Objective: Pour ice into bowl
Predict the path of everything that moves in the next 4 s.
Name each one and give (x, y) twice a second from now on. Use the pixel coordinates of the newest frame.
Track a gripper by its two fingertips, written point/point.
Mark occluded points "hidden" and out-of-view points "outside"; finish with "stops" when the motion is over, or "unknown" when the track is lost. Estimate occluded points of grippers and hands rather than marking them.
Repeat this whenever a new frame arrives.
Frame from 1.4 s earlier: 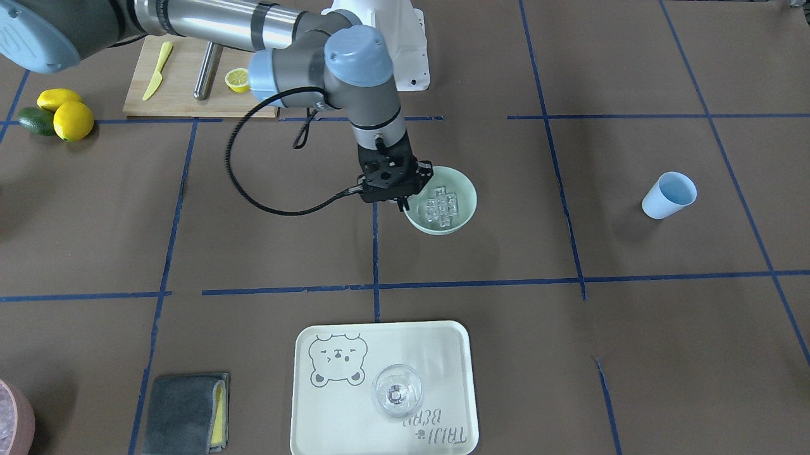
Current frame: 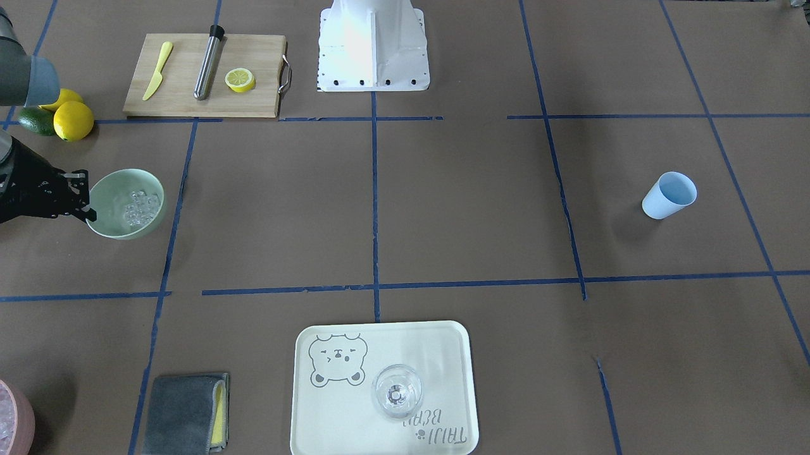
green bowl with ice: (125, 205) (119, 206) (112, 208) stops
robot's right gripper: (94, 220)/(92, 221) (78, 225)/(76, 226) (77, 224)/(56, 234) outside outside outside outside stops

